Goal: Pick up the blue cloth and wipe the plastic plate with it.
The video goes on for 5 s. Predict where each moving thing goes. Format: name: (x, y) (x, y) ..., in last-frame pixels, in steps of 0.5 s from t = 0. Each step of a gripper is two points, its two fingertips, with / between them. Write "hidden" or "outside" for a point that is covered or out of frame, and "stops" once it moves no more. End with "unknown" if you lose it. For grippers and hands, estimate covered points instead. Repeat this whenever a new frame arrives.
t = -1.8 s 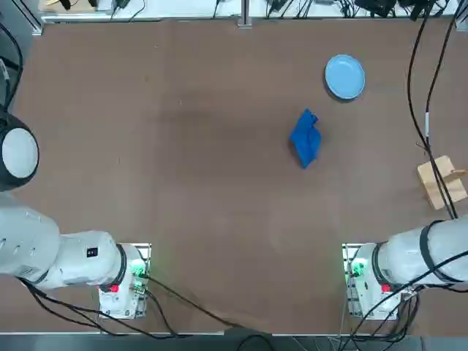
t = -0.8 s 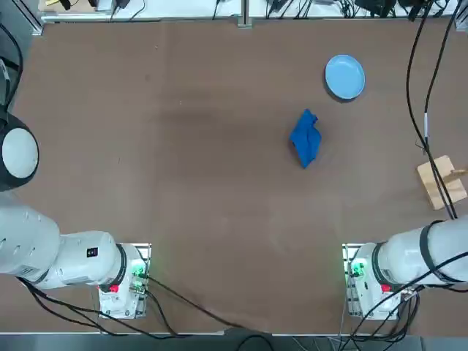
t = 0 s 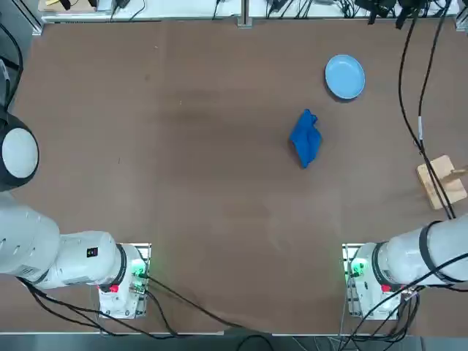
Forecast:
right gripper: (370, 24)/(399, 29) (350, 37)/(374, 45) (330, 57)/(351, 67) (317, 74)/(336, 86) (311, 87)/(329, 99) (304, 100)/(321, 112) (300, 110)/(316, 122) (297, 116)/(313, 127) (295, 121)/(310, 131) (294, 121)/(309, 131) (294, 122)/(306, 129)

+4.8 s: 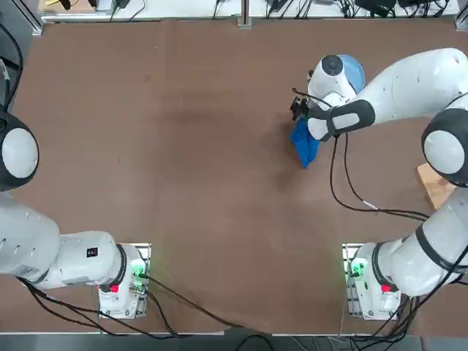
blue cloth: (306, 138) (306, 140) (306, 143) (304, 141) (305, 140) (315, 127) (325, 105) (341, 77) (351, 73) (361, 73) (363, 73)
right gripper: (294, 121)/(308, 129) (295, 123)/(304, 129) (295, 126)/(301, 128) (298, 125)/(301, 127) (298, 124)/(301, 126) (310, 110)/(313, 111) (324, 86)/(327, 87) (340, 58)/(344, 59) (348, 54)/(352, 55) (357, 56)/(361, 57) (361, 57)/(364, 58)

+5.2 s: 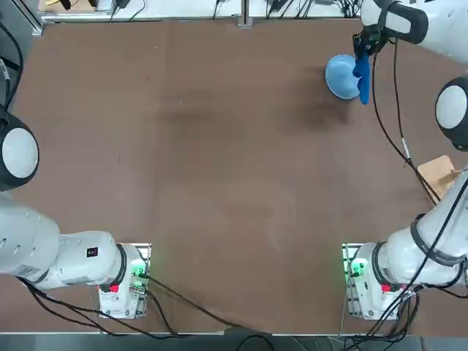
blue cloth: (362, 74) (357, 78) (356, 79) (354, 81) (352, 84) (352, 84) (350, 81) (347, 78) (348, 76) (352, 79) (351, 86)
right gripper: (359, 58)/(363, 59) (353, 63)/(357, 64) (350, 66)/(354, 67) (347, 69)/(350, 71) (346, 75)/(350, 76) (346, 75)/(350, 76) (342, 70)/(346, 72) (339, 66)/(343, 67) (339, 65)/(343, 67) (343, 69)/(347, 70) (342, 75)/(346, 76)

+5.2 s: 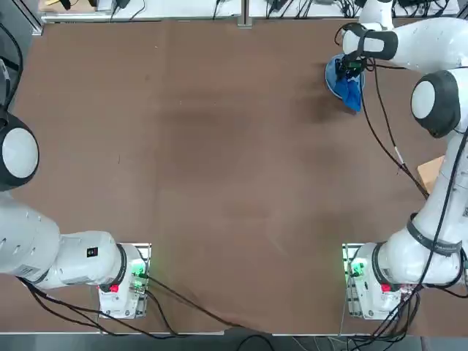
blue cloth: (349, 89) (345, 84) (347, 78) (352, 81) (349, 86) (345, 84) (349, 80) (351, 82) (346, 85) stops
right gripper: (339, 78)/(342, 80) (335, 72)/(339, 74) (338, 67)/(341, 69) (343, 73)/(346, 75) (338, 81)/(342, 82) (333, 77)/(337, 78) (336, 72)/(340, 73) (339, 74)/(343, 76) (334, 78)/(337, 80) (329, 75)/(333, 76) (333, 74)/(337, 76)

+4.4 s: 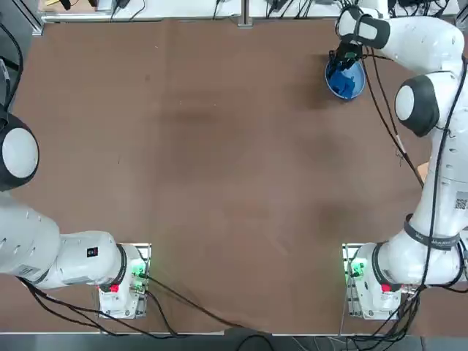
blue cloth: (341, 83) (345, 82) (349, 82) (349, 81) (347, 79) (351, 78) (351, 84) (341, 84) (342, 81) (351, 82) (353, 81)
right gripper: (328, 75)/(332, 76) (332, 74)/(336, 76) (337, 74)/(340, 75) (338, 72)/(341, 74) (336, 69)/(339, 70) (341, 68)/(344, 69) (340, 76)/(344, 78) (328, 77)/(332, 78) (331, 70)/(335, 71) (339, 73)/(343, 75) (343, 74)/(347, 75)

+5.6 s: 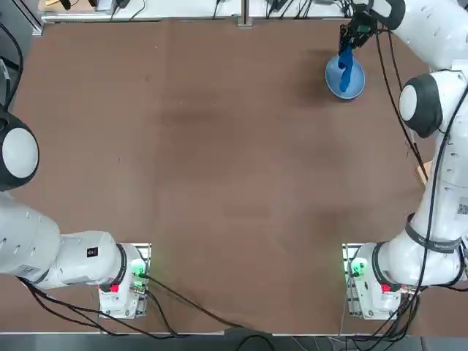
blue cloth: (346, 67) (345, 62) (343, 57) (332, 56) (316, 70) (308, 92) (303, 113) (299, 131) (300, 141) (303, 149) (301, 148)
right gripper: (341, 52)/(344, 53) (339, 47)/(343, 48) (338, 42)/(342, 42) (329, 38)/(332, 39) (314, 51)/(318, 52) (306, 73)/(310, 73) (300, 95)/(304, 95) (297, 113)/(301, 114) (297, 124)/(303, 125) (297, 132)/(307, 134) (292, 129)/(310, 132)

